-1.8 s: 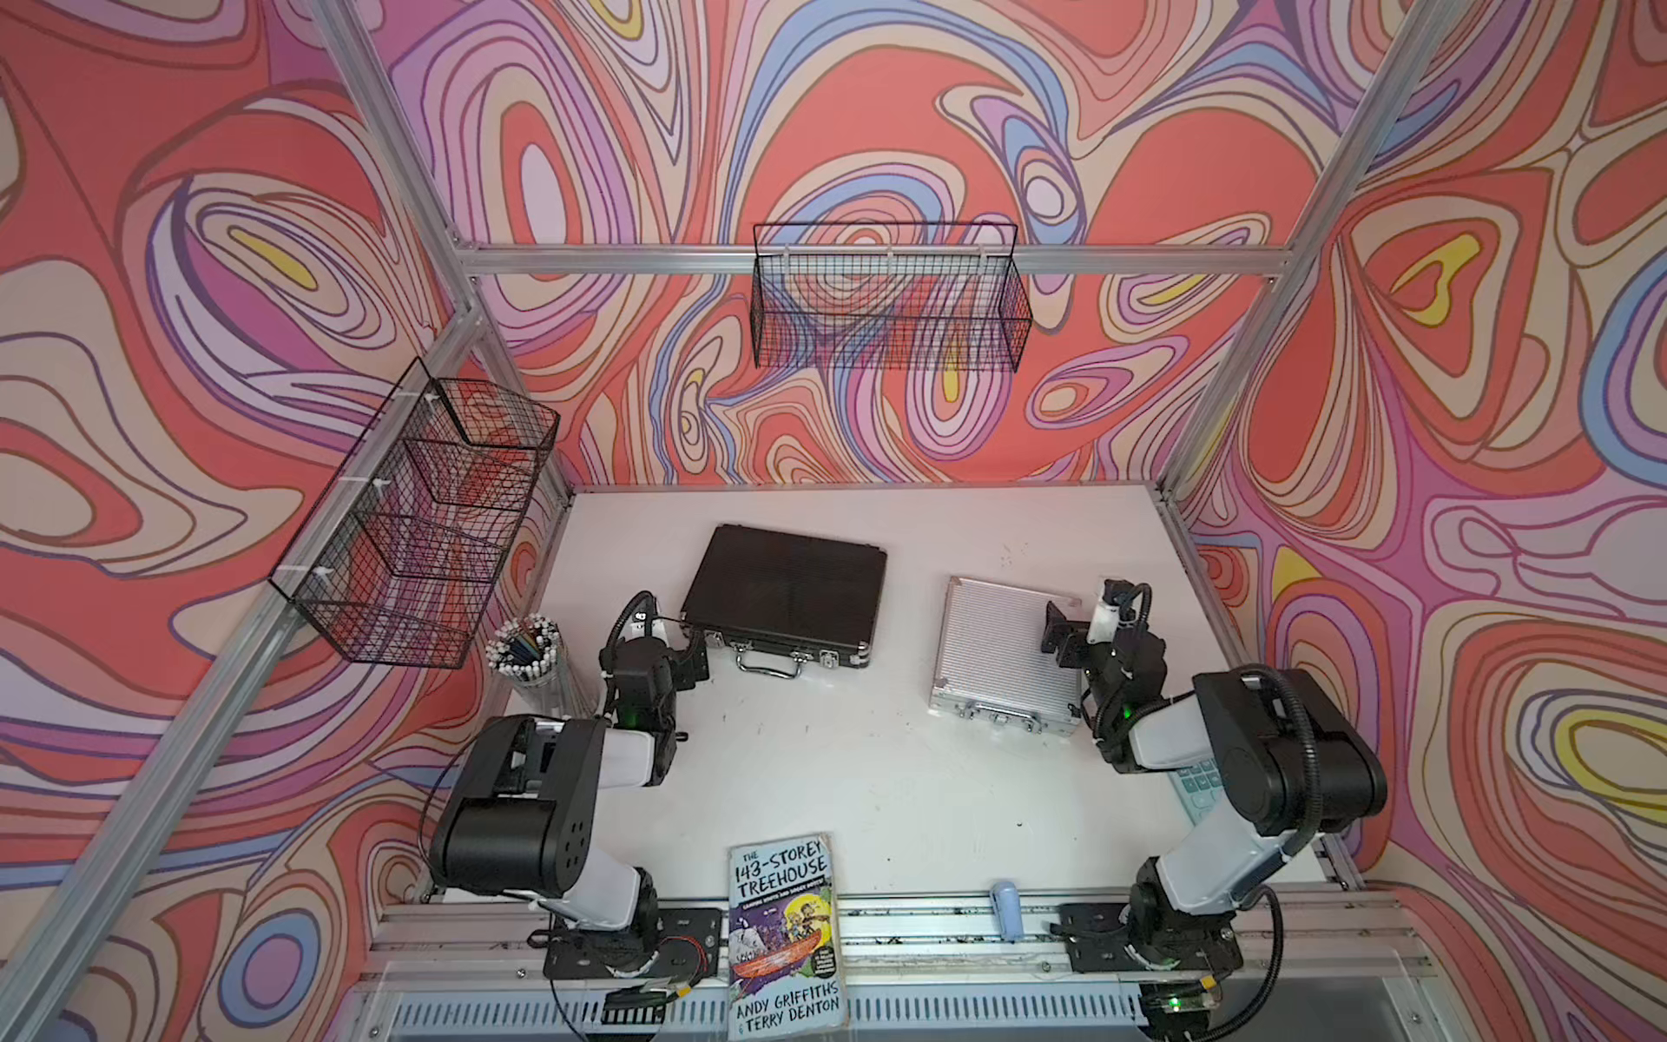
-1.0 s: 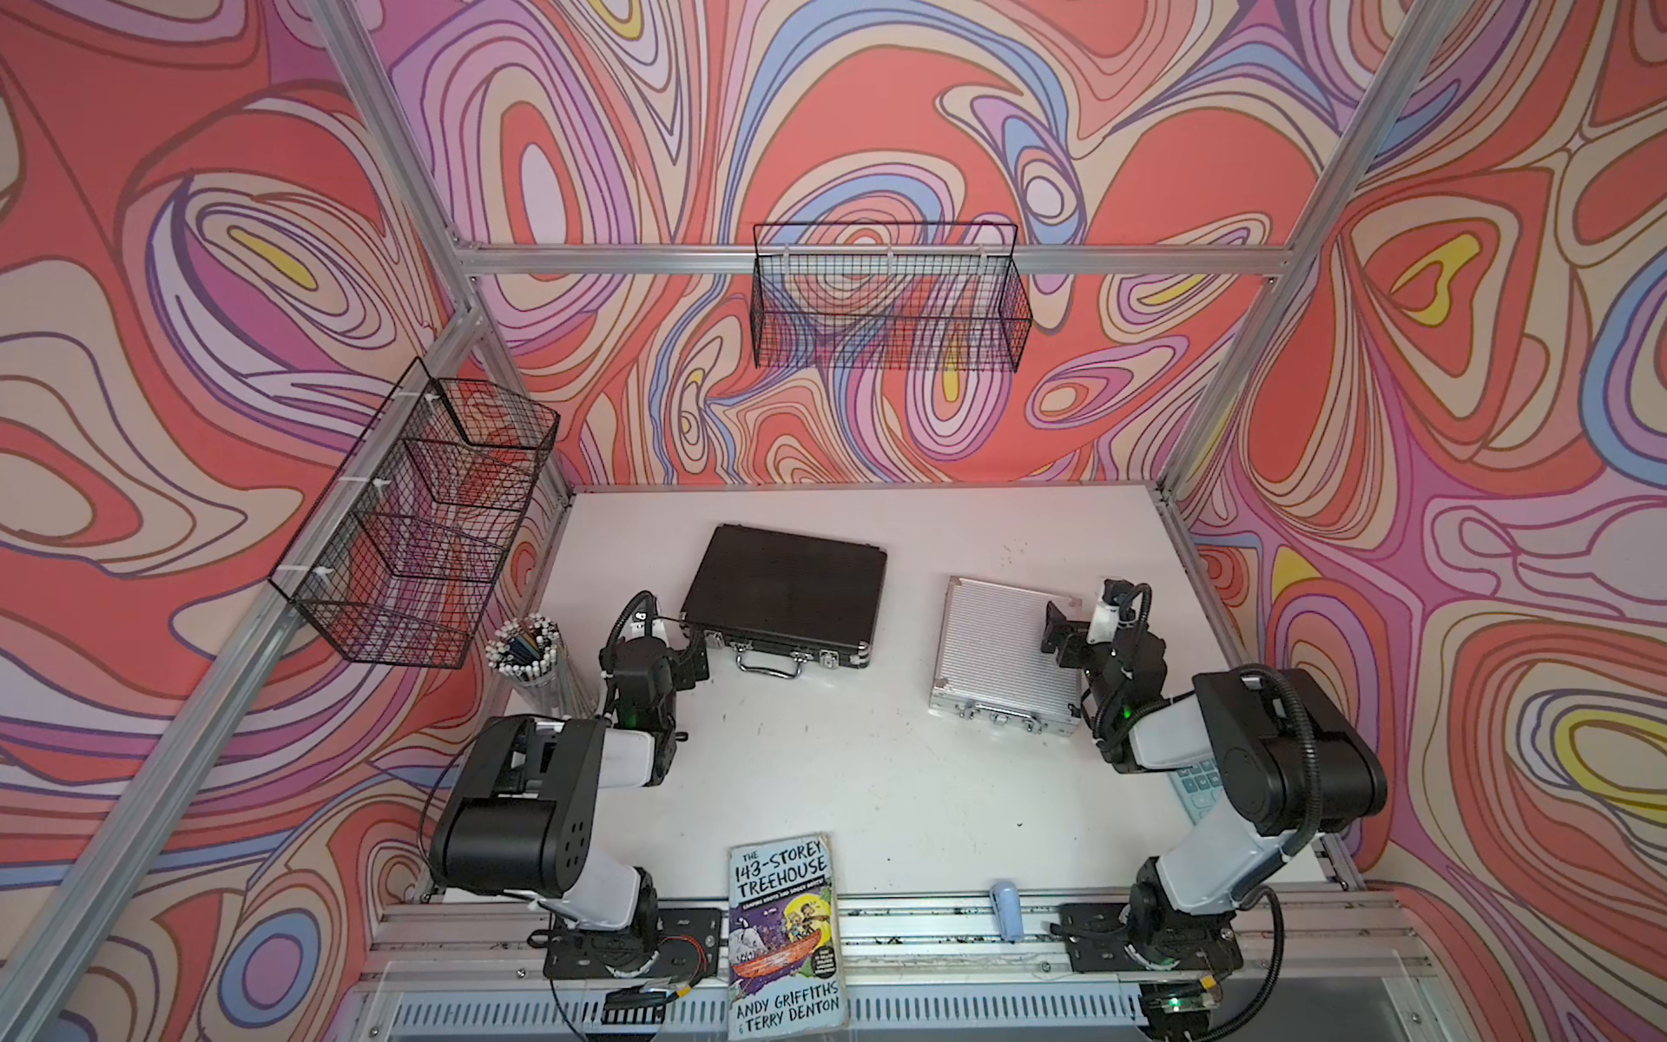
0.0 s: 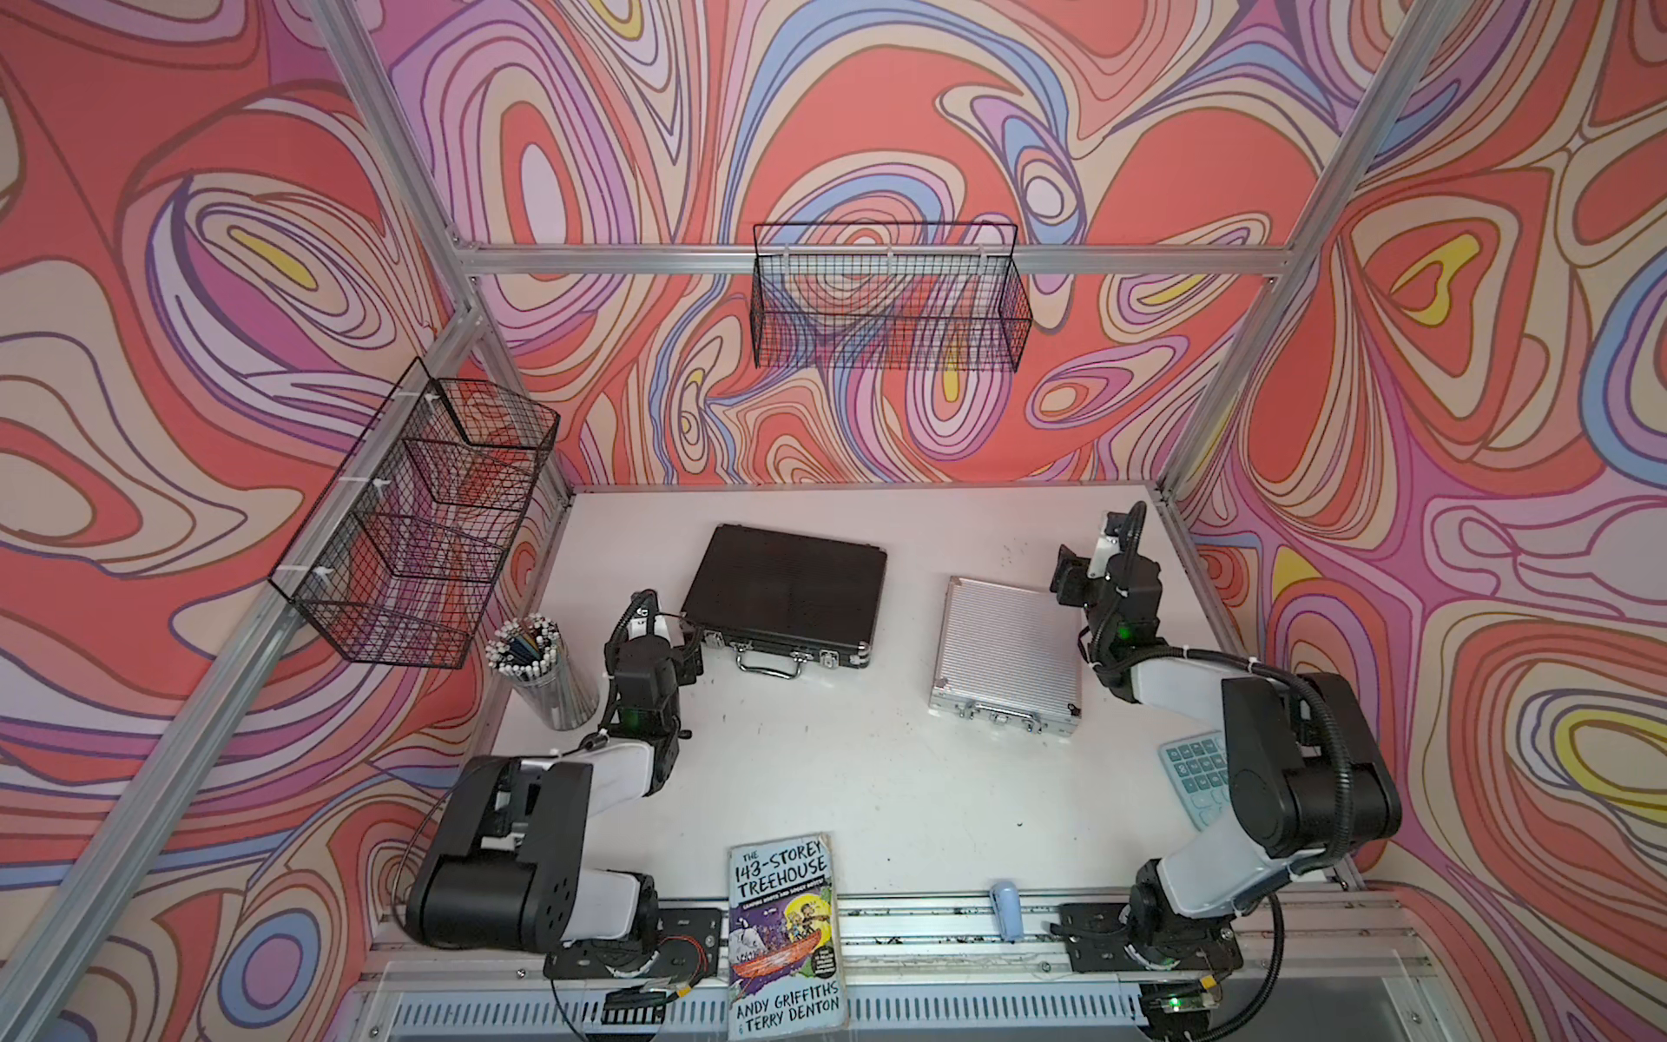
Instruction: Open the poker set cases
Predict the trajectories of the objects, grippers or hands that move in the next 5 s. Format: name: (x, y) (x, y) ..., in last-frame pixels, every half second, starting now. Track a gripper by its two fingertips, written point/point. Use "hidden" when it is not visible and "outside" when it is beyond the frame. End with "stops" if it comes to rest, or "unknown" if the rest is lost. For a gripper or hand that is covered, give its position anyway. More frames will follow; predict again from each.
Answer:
silver poker case: (1008, 651) (1008, 651) (1008, 651) (1008, 651) (1008, 651) (1011, 631) (1011, 608) (1003, 589) stops
robot's left gripper: (628, 631)/(681, 624) (733, 530)/(786, 537) (908, 581)/(948, 597) (920, 620)/(961, 632) (939, 642)/(968, 649) (948, 623)/(964, 625) (951, 582)/(965, 583) (937, 575)/(960, 575) (926, 576)/(953, 579) (954, 608)/(979, 618) (960, 631)/(983, 642)
robot's right gripper: (1060, 550)/(1105, 555) (1063, 555)/(1102, 570) (1066, 592)/(1100, 610) (1064, 634)/(1088, 650) (1060, 632)/(1075, 644) (1066, 611)/(1074, 617) (1065, 575)/(1071, 580) (1041, 546)/(1056, 560) (1051, 544)/(1074, 560) (1040, 626)/(1058, 644) (1015, 657)/(1028, 680)

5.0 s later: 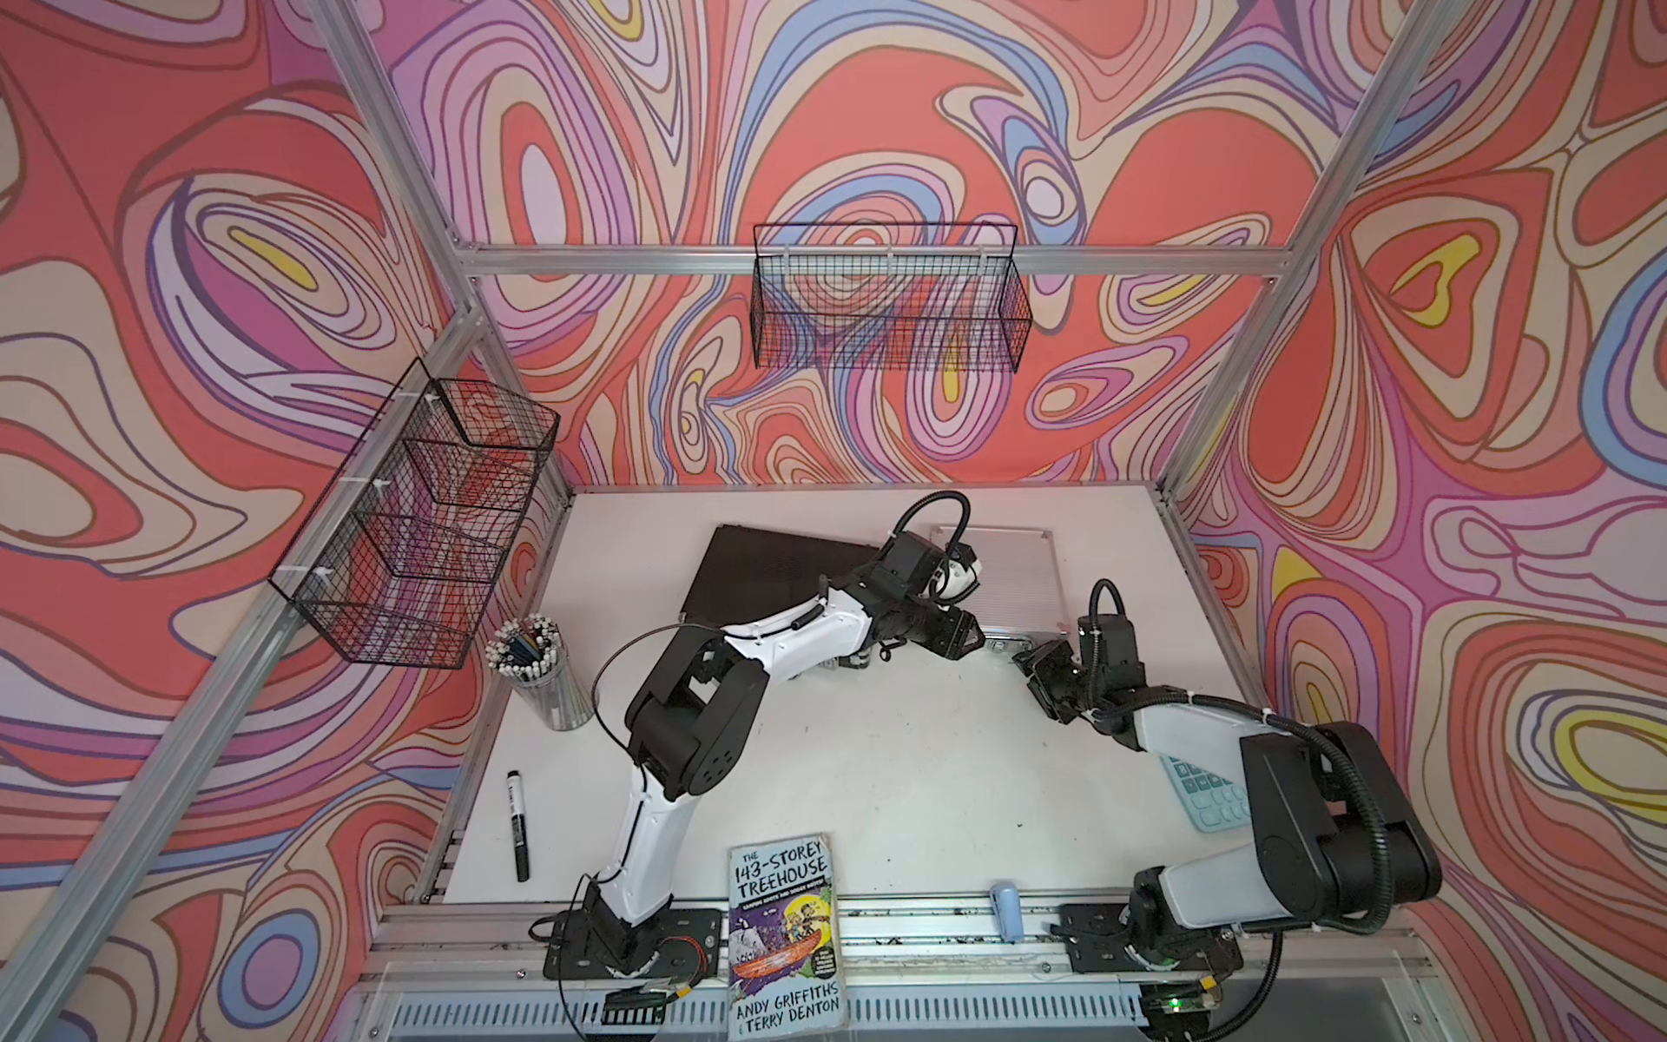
robot's left gripper: (960, 631)/(983, 642) (965, 633)/(988, 642) (967, 630)/(989, 639) (966, 636)/(988, 644) (968, 638)/(990, 648) (972, 639)/(995, 650) (942, 609)/(965, 616) (938, 604)/(962, 611) (937, 605)/(962, 613) (949, 628)/(973, 645) (953, 645)/(975, 666)

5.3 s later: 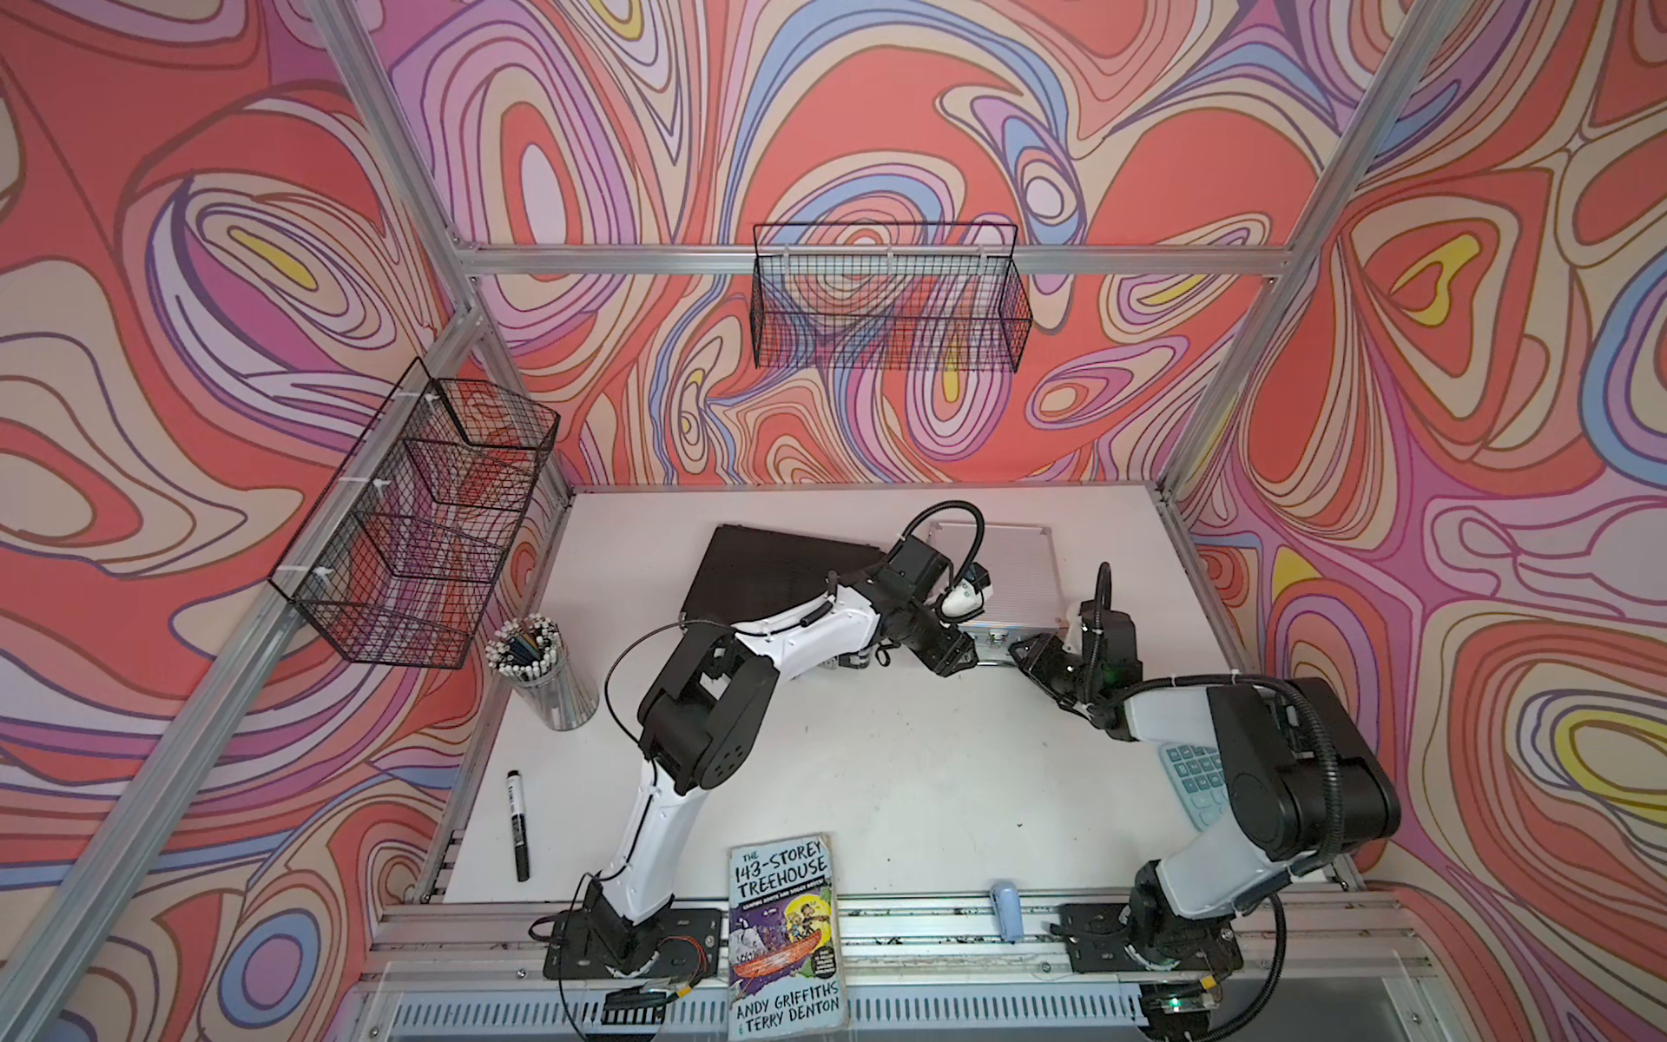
robot's left gripper: (952, 641)/(975, 663) (978, 631)/(999, 658) (974, 639)/(990, 666) stops

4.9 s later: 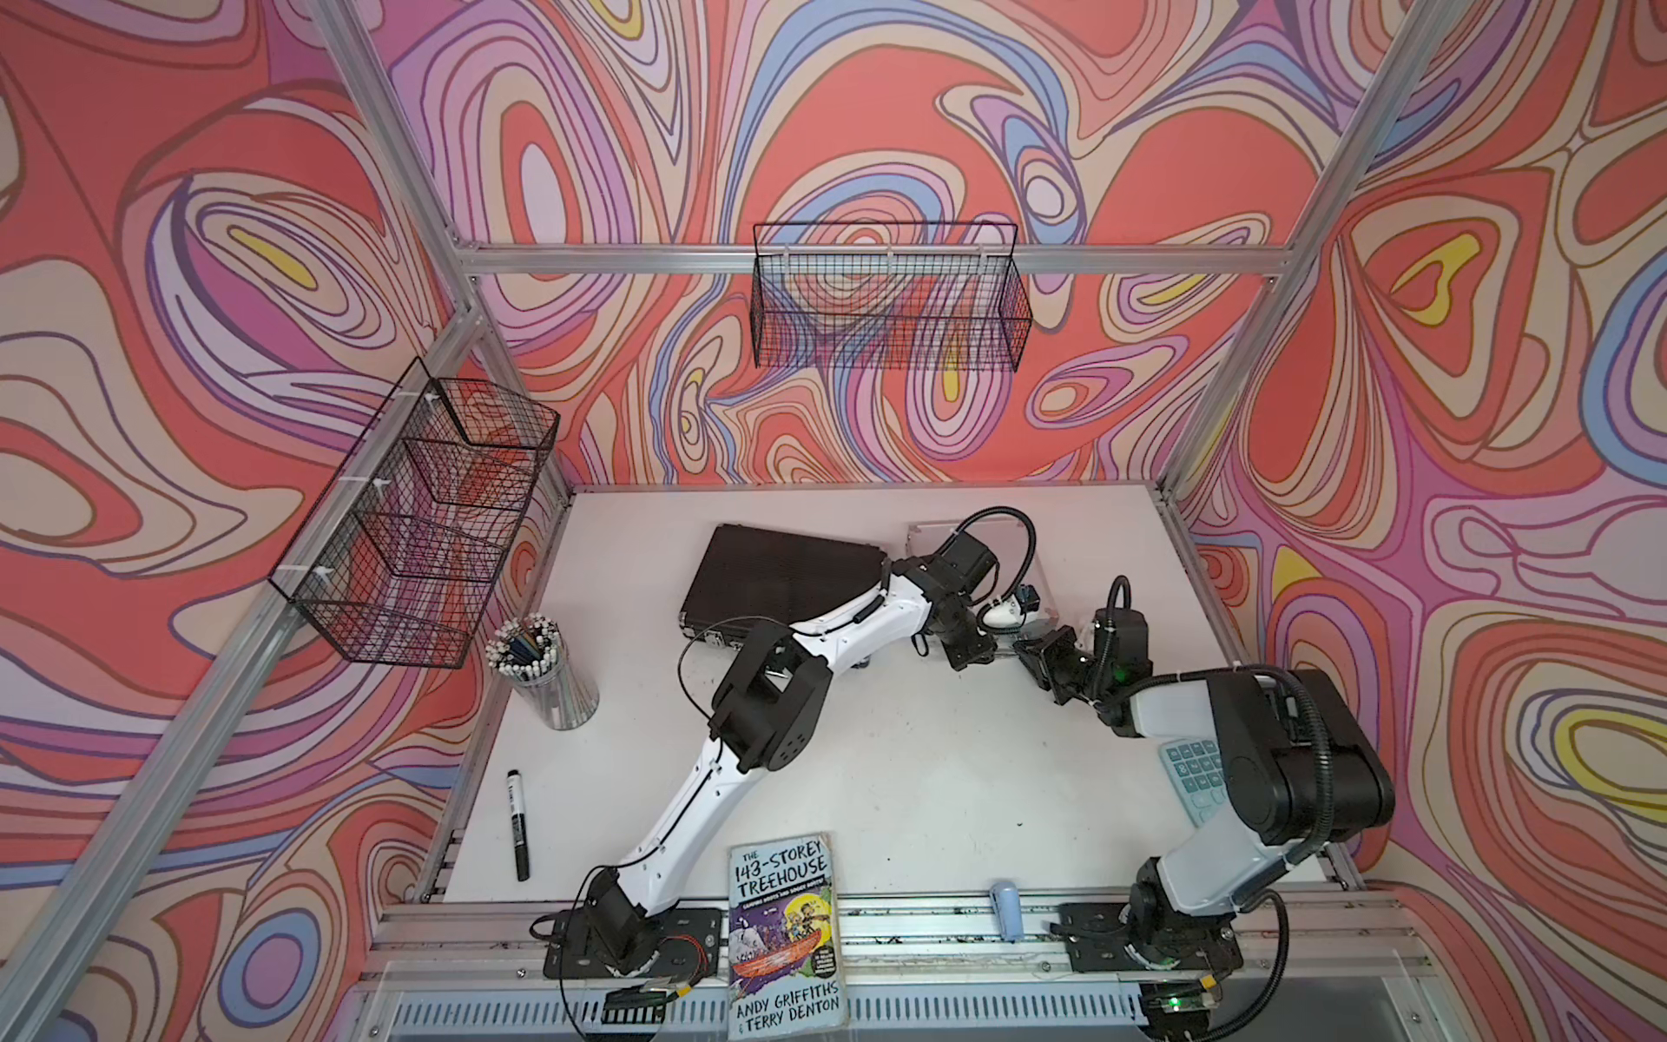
robot's left gripper: (986, 651)/(990, 661) (976, 641)/(986, 662) (978, 652)/(981, 661) (981, 654)/(982, 657) (990, 639)/(991, 641) (1000, 620)/(1002, 622) (1007, 610)/(1009, 612) stops
robot's right gripper: (1015, 646)/(1016, 650) (1014, 646)/(1016, 650) (1014, 645)/(1015, 648) (1021, 633)/(1026, 648) (1045, 631)/(1052, 648) (1041, 637)/(1045, 652) (1026, 616)/(1027, 632) (1014, 616)/(1013, 629) (1013, 601)/(1012, 611) stops

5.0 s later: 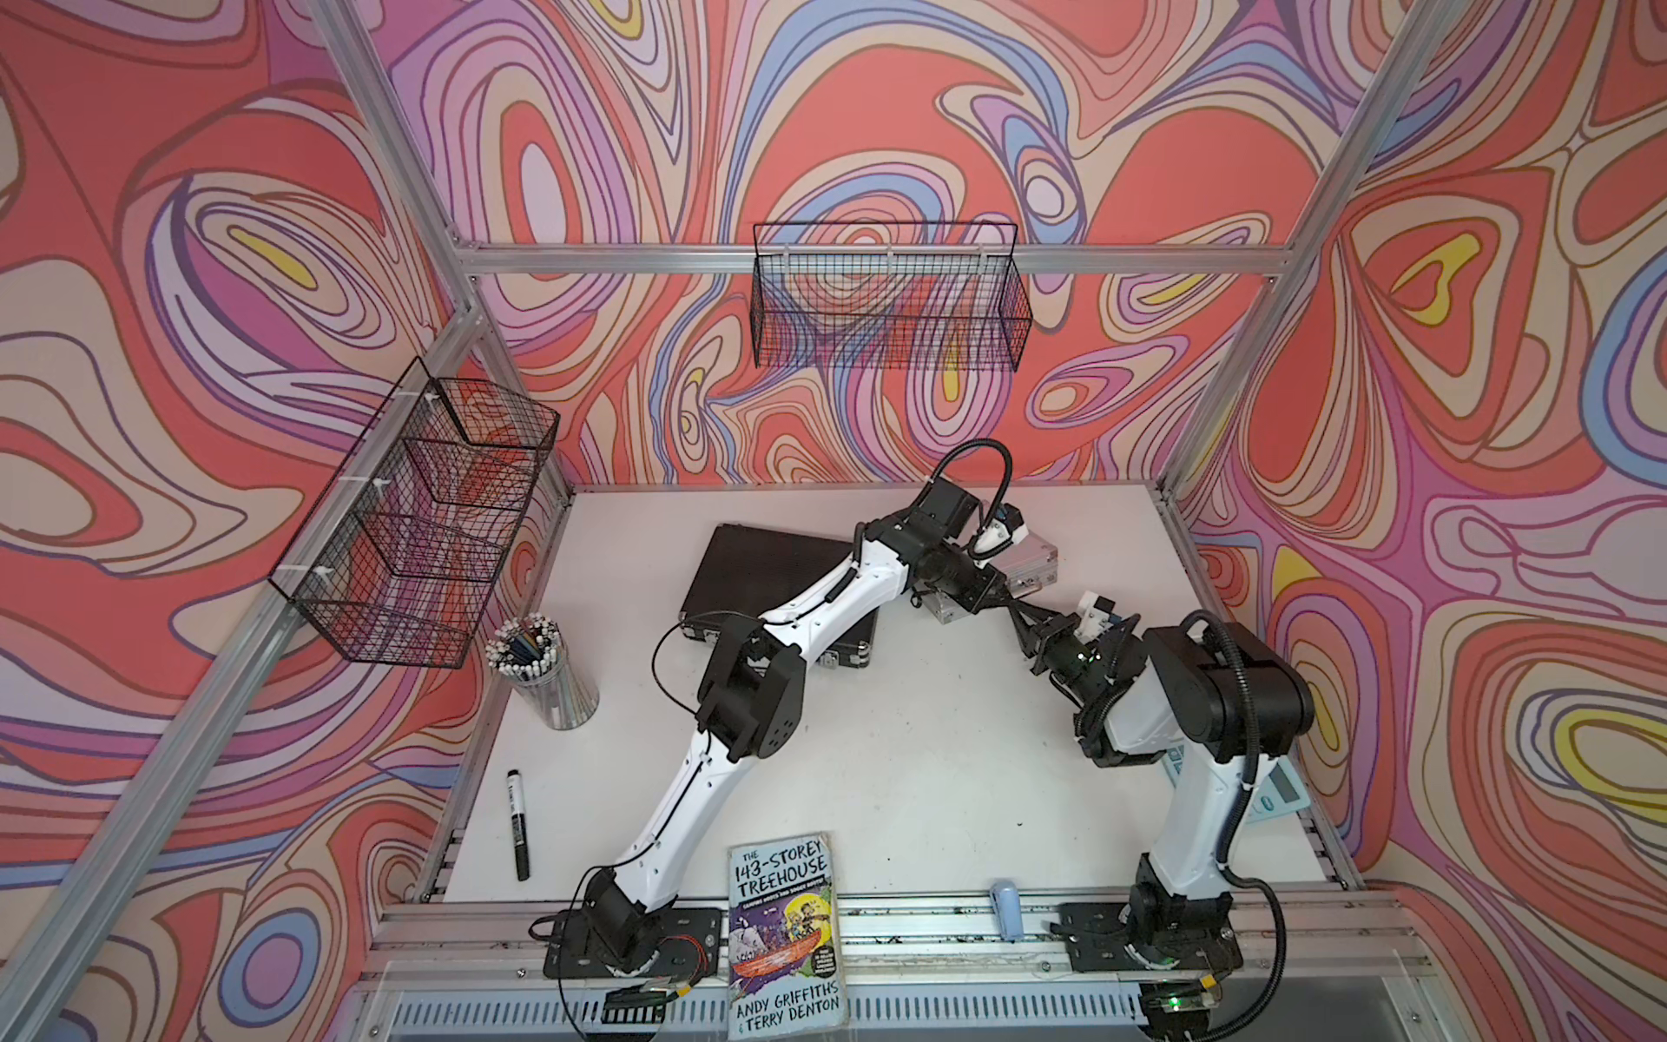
silver poker case: (982, 563) (981, 567) (980, 571) (979, 577) (977, 586) (977, 586) (977, 586) (980, 587) (984, 594) (994, 606) (1003, 599)
robot's left gripper: (1007, 599)/(1009, 600) (1006, 605)/(1008, 607) (1004, 612)/(1005, 613) (999, 620)/(1001, 622) (993, 638)/(994, 639) (993, 637)/(995, 638) (991, 637)/(998, 642) (973, 616)/(997, 632) (895, 587)/(927, 592) (912, 588)/(942, 591) (928, 572)/(956, 575)
robot's right gripper: (1010, 602)/(1010, 602) (1009, 608)/(1009, 608) (1011, 609)/(1011, 609) (1020, 621)/(1019, 630) (1030, 602)/(1033, 618) (1021, 619)/(1027, 639) (1010, 623)/(1012, 630) (1014, 633)/(1015, 637) (1023, 652)/(1024, 656) (1033, 669)/(1035, 675) (1033, 659)/(1042, 677)

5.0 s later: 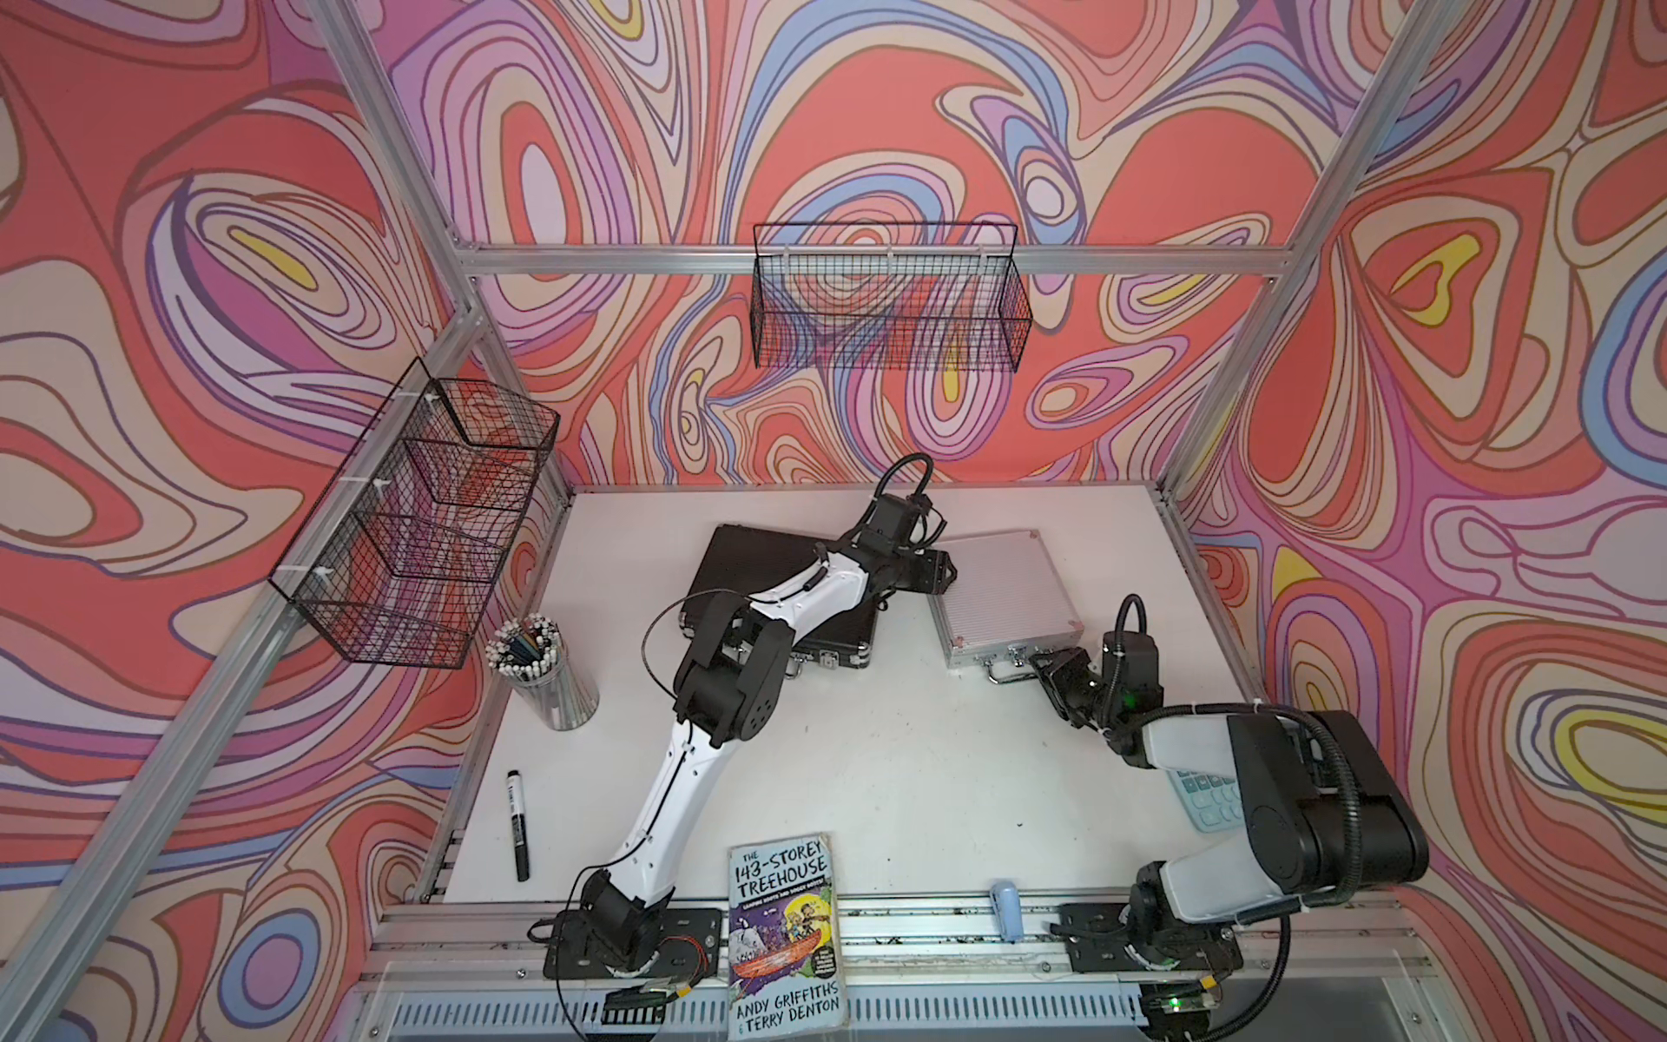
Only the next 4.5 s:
robot's right gripper: (1033, 659)/(1042, 677) (1029, 647)/(1046, 658) (993, 640)/(1009, 643) (1007, 650)/(1029, 654) (1007, 648)/(1026, 652) (1010, 646)/(1021, 648) (1015, 648)/(1029, 650) (1022, 649)/(1036, 653) (1025, 661)/(1039, 667) (1034, 652)/(1054, 661)

